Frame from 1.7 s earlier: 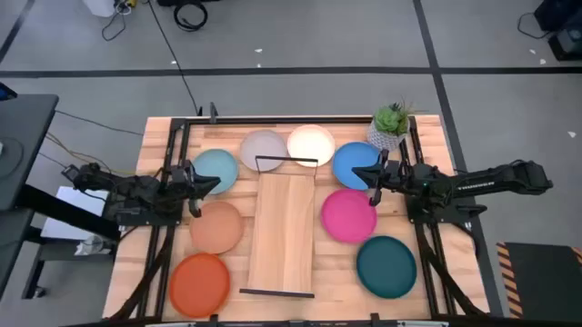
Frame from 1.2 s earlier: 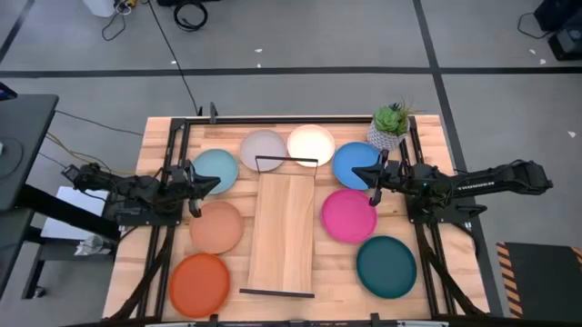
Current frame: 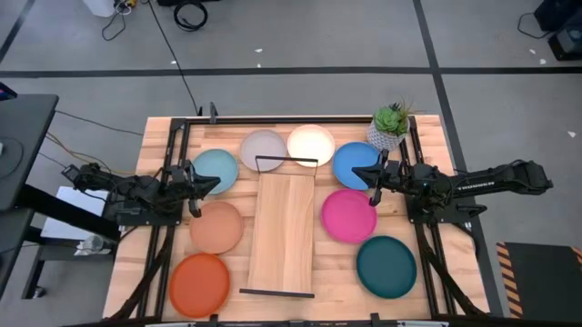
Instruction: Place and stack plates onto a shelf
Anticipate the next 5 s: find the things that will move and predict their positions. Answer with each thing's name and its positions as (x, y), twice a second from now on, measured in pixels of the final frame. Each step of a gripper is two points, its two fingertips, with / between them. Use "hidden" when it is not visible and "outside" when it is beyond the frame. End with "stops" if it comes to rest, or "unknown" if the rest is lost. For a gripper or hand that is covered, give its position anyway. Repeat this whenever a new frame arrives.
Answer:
blue plate: (357, 165) (357, 165) (357, 165) (357, 165) (357, 165) (358, 164) (355, 161) (350, 182) (322, 195) (288, 194) (287, 189)
robot's left gripper: (220, 179)/(220, 180) (220, 178)/(220, 180) (221, 185)/(221, 187) (221, 198)/(221, 200) (221, 188)/(221, 190) stops
robot's right gripper: (352, 168)/(352, 168) (352, 169)/(352, 169) (345, 177)/(345, 177) (341, 182)/(342, 179) (346, 184)/(350, 176) (342, 181)/(345, 175) (344, 181)/(345, 181) (346, 195)/(346, 195) (318, 237)/(318, 237) (296, 218)/(296, 217) (307, 217)/(306, 209)

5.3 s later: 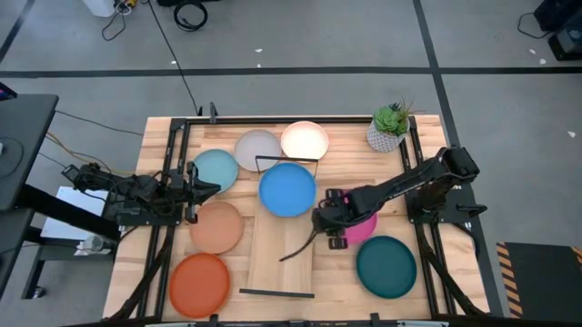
pink plate: (348, 215) (347, 215) (350, 207) (347, 200) (326, 197) (296, 194) (284, 191) stops
dark teal plate: (387, 267) (387, 267) (387, 267) (387, 267) (387, 267) (387, 267) (387, 267) (387, 267) (387, 267) (387, 267) (377, 240)
robot's right gripper: (327, 229)/(327, 218) (333, 238)/(334, 227) (342, 236)/(344, 227) (347, 224)/(347, 223) (331, 223)/(331, 222) (302, 222)/(302, 221) (297, 215)/(296, 213) (302, 225)/(301, 214) (339, 256)/(345, 247) (352, 268)/(361, 262) (358, 263)/(359, 262)

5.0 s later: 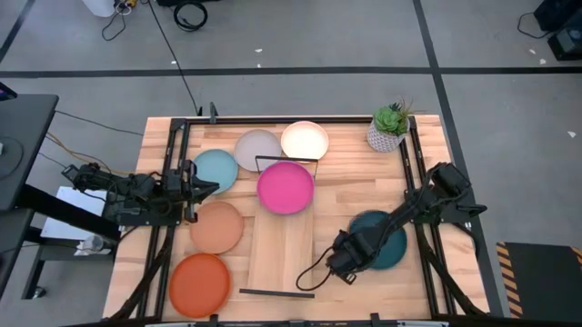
dark teal plate: (377, 240) (360, 209) (313, 195) (288, 184) stops
robot's left gripper: (219, 184)/(219, 187) (219, 185)/(219, 187) (220, 185)/(220, 187) (221, 187)/(220, 188) (221, 188)/(221, 190) (222, 188)/(222, 190) (220, 184)/(220, 186) (231, 192)/(231, 193) (239, 205)/(240, 209) (237, 199)/(241, 204) (226, 187)/(230, 191)
robot's right gripper: (358, 263)/(359, 262) (357, 241)/(357, 241) (321, 225)/(321, 225) (300, 211)/(300, 210) (306, 214)/(305, 205) (321, 225)/(321, 216) (323, 224)/(323, 216) (325, 212)/(326, 203) stops

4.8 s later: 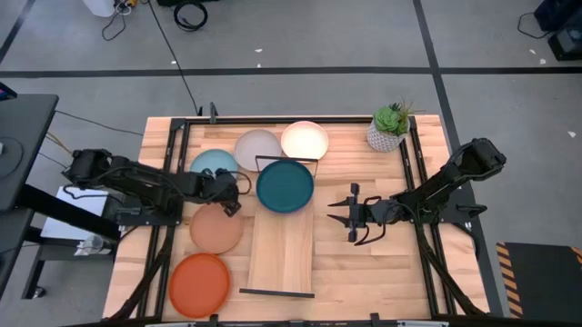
light blue plate: (214, 172) (212, 172) (211, 168) (223, 159) (274, 191) (278, 235) (285, 253) (283, 258) stops
robot's left gripper: (228, 189)/(232, 193) (223, 188)/(227, 193) (224, 190)/(224, 190) (231, 170)/(231, 170) (262, 223)/(262, 223) (266, 267)/(266, 267) (271, 281)/(271, 282) (272, 273)/(270, 281) (238, 252)/(237, 257) (234, 249)/(235, 256) (229, 249)/(231, 256)

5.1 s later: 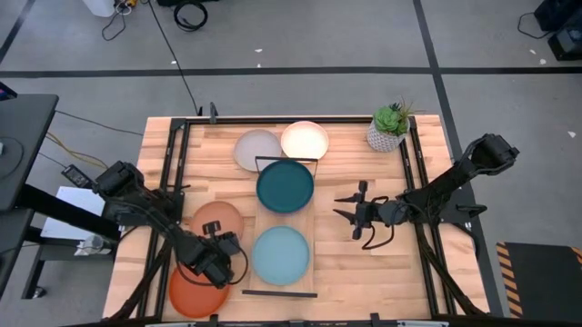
peach plate: (216, 227) (217, 224) (226, 211) (258, 228) (277, 247) (278, 252) (280, 256) stops
orange plate: (199, 285) (199, 285) (199, 285) (199, 285) (199, 285) (199, 285) (199, 285) (199, 285) (199, 285) (199, 284) (206, 262)
robot's left gripper: (228, 247)/(230, 253) (225, 247)/(226, 250) (222, 239)/(222, 239) (254, 261)/(254, 262) (262, 281)/(261, 282) (270, 276)/(268, 282) (235, 259)/(235, 266) (211, 253)/(212, 256) (211, 250)/(214, 259) (207, 252)/(209, 258) (198, 234)/(198, 235)

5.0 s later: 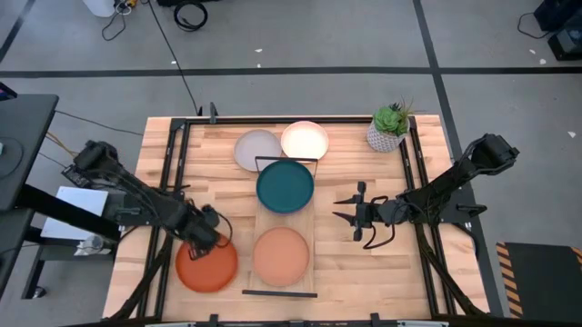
orange plate: (206, 262) (220, 231) (236, 221) (256, 205) (276, 190) (281, 188) (285, 186) stops
robot's left gripper: (198, 234)/(198, 235) (201, 210)/(201, 210) (213, 206)/(214, 206) (233, 189)/(234, 189) (250, 189)/(251, 189) (257, 186)/(258, 186) (255, 183)/(259, 184) (251, 184)/(254, 187) (232, 181)/(235, 185) (237, 163)/(239, 166) (245, 163)/(245, 169)

